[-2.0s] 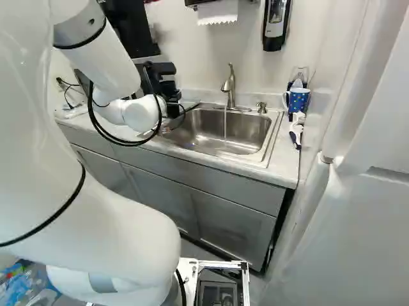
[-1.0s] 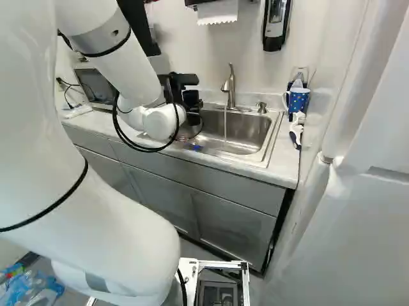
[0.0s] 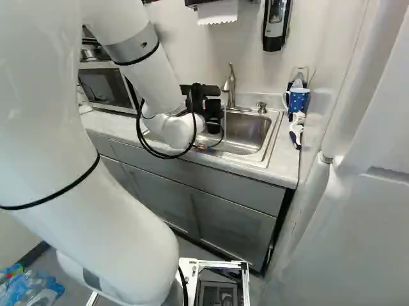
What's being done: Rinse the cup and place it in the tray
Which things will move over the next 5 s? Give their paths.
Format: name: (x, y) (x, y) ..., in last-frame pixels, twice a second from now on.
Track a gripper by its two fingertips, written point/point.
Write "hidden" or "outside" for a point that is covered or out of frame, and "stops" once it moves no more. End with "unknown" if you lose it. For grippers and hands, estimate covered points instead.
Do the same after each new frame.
dark cup: (213, 115) (220, 114) (226, 113) stops
robot gripper: (206, 113)/(222, 113) (212, 112)/(228, 113) (218, 111)/(235, 112) stops

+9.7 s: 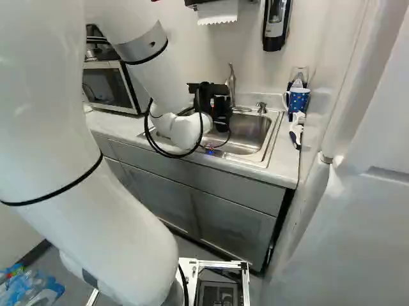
dark cup: (221, 113) (212, 113) (202, 109) (193, 105) (186, 101) (179, 97) (176, 92) (173, 87) stops
robot gripper: (213, 112)/(230, 112) (204, 111)/(221, 111) (194, 107)/(211, 107) (185, 102)/(202, 102) (178, 99)/(195, 98) (171, 94)/(188, 92) (169, 89)/(185, 88) (165, 84)/(183, 82) (164, 81)/(181, 80) (164, 80)/(181, 82) (165, 78)/(181, 85)

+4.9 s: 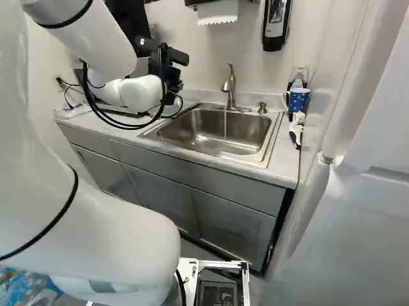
robot gripper: (164, 78)/(181, 85) (166, 76)/(179, 87) (168, 75)/(178, 89) (171, 74)/(176, 90) (173, 74)/(174, 91) (175, 74)/(172, 91) (177, 75)/(170, 91) (178, 76)/(168, 90) (178, 76)/(168, 90) (176, 75)/(170, 90) (174, 74)/(172, 91)

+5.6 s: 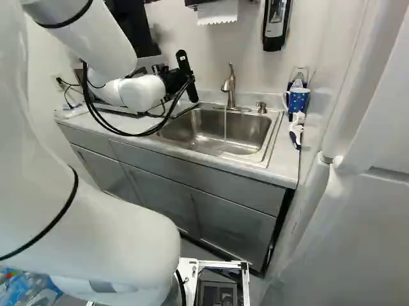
dark cup: (171, 86) (171, 85) (171, 85) (171, 85) (171, 85) (171, 85) (172, 84) (171, 83) (173, 86) (174, 90) (175, 93)
robot gripper: (172, 74)/(174, 91) (170, 75)/(177, 90) (167, 76)/(179, 89) (166, 77)/(180, 86) (164, 79)/(181, 84) (164, 81)/(182, 81) (165, 80)/(182, 79) (165, 79)/(181, 77) (166, 82)/(182, 81) (167, 86)/(182, 84) (168, 89)/(183, 88)

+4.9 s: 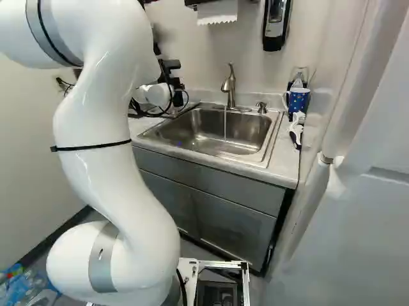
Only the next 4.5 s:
robot gripper: (168, 89)/(183, 87) (169, 92)/(184, 91) (168, 92)/(184, 91) (165, 92)/(187, 90) (162, 90)/(189, 88) (160, 85)/(189, 82) (159, 79)/(189, 77) (164, 74)/(193, 72) (169, 70)/(200, 68) (174, 66)/(204, 64)

